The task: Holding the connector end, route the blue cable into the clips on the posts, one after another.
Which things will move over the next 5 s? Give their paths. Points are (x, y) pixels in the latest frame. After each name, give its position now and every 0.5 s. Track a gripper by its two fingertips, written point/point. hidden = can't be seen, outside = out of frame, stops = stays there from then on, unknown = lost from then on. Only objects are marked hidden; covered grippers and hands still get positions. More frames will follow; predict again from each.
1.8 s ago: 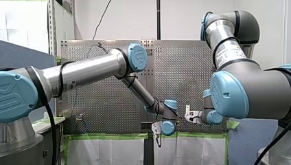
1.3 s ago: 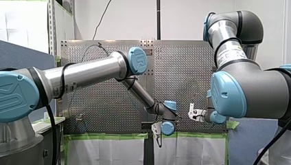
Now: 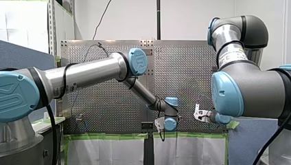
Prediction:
left gripper: (177, 115)/(174, 119) (177, 115)/(174, 119) (177, 116)/(174, 119) (176, 115)/(173, 118) (173, 114)/(171, 117) (172, 113)/(169, 116) (171, 113)/(169, 117) (170, 113)/(169, 117) (171, 115)/(170, 119) (176, 115)/(175, 119) (179, 116)/(178, 120)

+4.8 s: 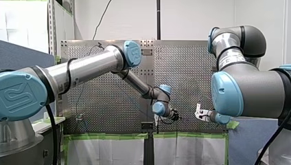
left gripper: (179, 115)/(178, 119) (180, 117)/(178, 122) (181, 116)/(180, 120) (181, 114)/(180, 119) (182, 113)/(181, 119) (182, 113)/(181, 118) (184, 110)/(182, 115) (177, 102)/(175, 106) (166, 93)/(165, 97) (158, 85)/(157, 89) (152, 79)/(151, 83)

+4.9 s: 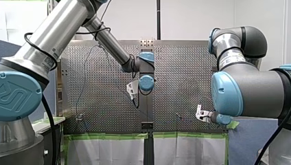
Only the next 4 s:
left gripper: (154, 80)/(152, 84) (146, 74)/(145, 79) (138, 69)/(137, 74) (131, 70)/(130, 75) (127, 82)/(126, 87) (122, 88)/(122, 93) stops
right gripper: (199, 113)/(199, 116) (199, 113)/(200, 116) (200, 113)/(201, 116) (203, 106)/(204, 108) (205, 97)/(205, 99) stops

